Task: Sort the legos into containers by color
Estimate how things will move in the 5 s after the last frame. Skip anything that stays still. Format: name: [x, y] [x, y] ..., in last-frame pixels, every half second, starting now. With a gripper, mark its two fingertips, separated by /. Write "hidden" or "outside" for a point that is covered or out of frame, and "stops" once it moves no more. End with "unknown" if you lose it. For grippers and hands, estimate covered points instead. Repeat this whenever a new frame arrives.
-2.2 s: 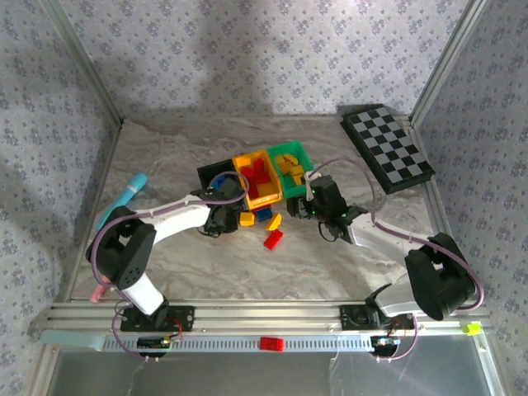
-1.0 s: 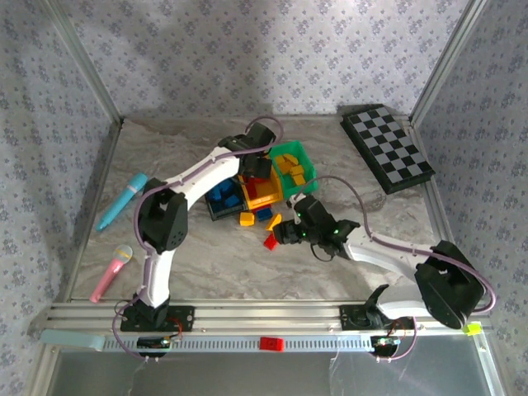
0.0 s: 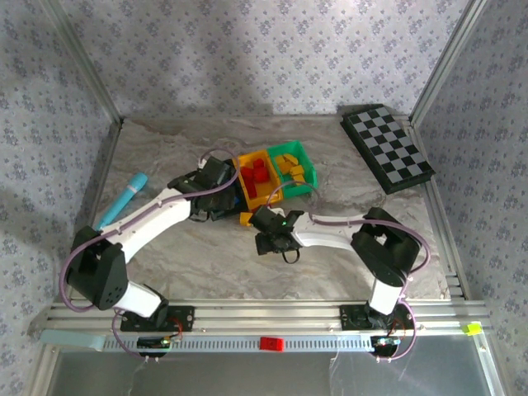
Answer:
black bin: [224, 191] [223, 189] [222, 188] [222, 186] [221, 184] [221, 182] [222, 179] [222, 175] stops
yellow bin: [257, 179] [257, 178] [256, 177] [256, 176] [256, 175] [256, 173] [257, 170] [258, 168] stops
red lego brick: [261, 207] [261, 207] [261, 207] [261, 207] [261, 206] [261, 205] [260, 205] [260, 205] [260, 205] [259, 190] hidden
robot's left gripper: [205, 197]/[227, 197] [200, 200]/[222, 200] [199, 199]/[221, 198] [198, 209]/[219, 207] [200, 219]/[220, 218] [205, 214]/[223, 213] [212, 205]/[229, 204] [204, 189]/[224, 186] [190, 199]/[210, 196] [192, 210]/[211, 207] [204, 217]/[223, 214]
robot's right gripper: [264, 246]/[285, 242] [266, 244]/[278, 240] [267, 239]/[277, 236] [277, 221]/[287, 219] [261, 180]/[274, 177] [259, 194]/[275, 190] [256, 204]/[273, 198] [250, 206]/[270, 198] [251, 204]/[265, 198] [252, 189]/[267, 183] [254, 162]/[274, 157]

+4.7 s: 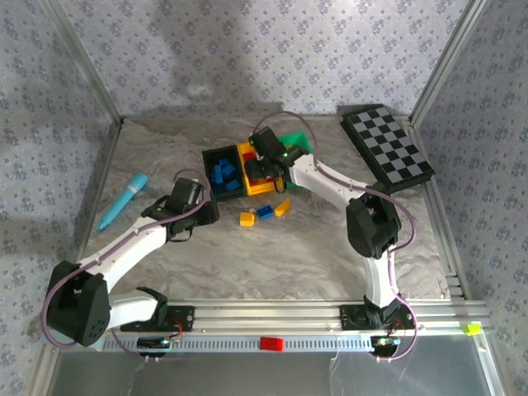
curved yellow lego brick: [282, 207] [282, 207] [282, 207] [283, 207] [285, 208] hidden hidden hidden [296, 154] stops
robot's left gripper: [194, 214]/[213, 211] [210, 217]/[229, 215] [218, 218]/[237, 217] [218, 216]/[237, 215] [219, 215]/[237, 214] [218, 215]/[237, 214] [223, 219]/[242, 219] [239, 216]/[256, 216] [241, 219]/[253, 220] [245, 210]/[253, 211] [266, 168]/[275, 169]
robot's right gripper: [253, 170]/[269, 165] [255, 175]/[275, 169] [271, 208]/[289, 203] [276, 207]/[293, 204] [278, 205]/[291, 204] [286, 206]/[292, 206] [288, 185]/[294, 184] [291, 157]/[307, 157] [298, 172]/[314, 171] [306, 190]/[323, 189] [308, 208]/[325, 205]

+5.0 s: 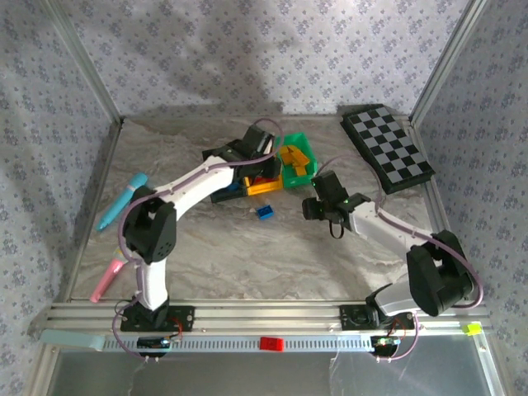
robot's left gripper: [267, 168]/[275, 169] [285, 143]/[297, 145] [268, 157]/[287, 160] [237, 171]/[258, 173] [216, 193]/[237, 193] [204, 202]/[225, 200] [201, 202]/[223, 200] [192, 208]/[214, 204] [188, 212]/[210, 207] [186, 217]/[208, 212] [185, 224]/[206, 219]
robot's right gripper: [308, 208]/[325, 206] [307, 214]/[325, 212] [288, 224]/[306, 219] [262, 217]/[280, 211] [254, 209]/[271, 203] [257, 215]/[271, 210] [260, 215]/[271, 211] [260, 207]/[271, 202] [258, 203]/[269, 198] [242, 178]/[253, 173] [228, 162]/[239, 158]

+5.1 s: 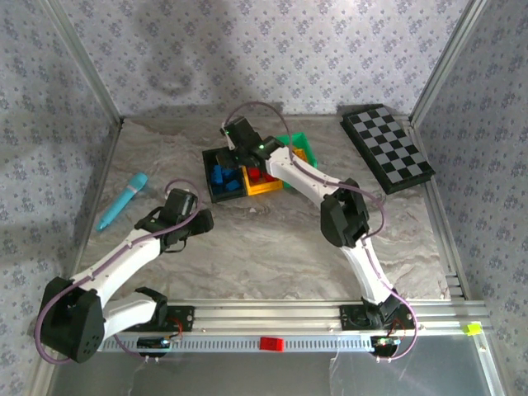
robot's left gripper: [185, 225]/[207, 219] [186, 224]/[207, 218] [187, 225]/[208, 220] [187, 226]/[209, 221] [185, 226]/[207, 220] [176, 220]/[200, 214] [148, 211]/[177, 200] [133, 218]/[164, 207] [131, 213]/[161, 205] [133, 204]/[163, 198] [148, 194]/[176, 190]
robot's right gripper: [224, 159]/[235, 155] [218, 157]/[229, 153] [215, 156]/[229, 153] [219, 167]/[235, 161] [245, 169]/[263, 161] [296, 175]/[317, 168] [365, 173]/[395, 179] [380, 191]/[409, 203] [370, 188]/[399, 195] [346, 190]/[374, 189] [347, 186]/[375, 184]

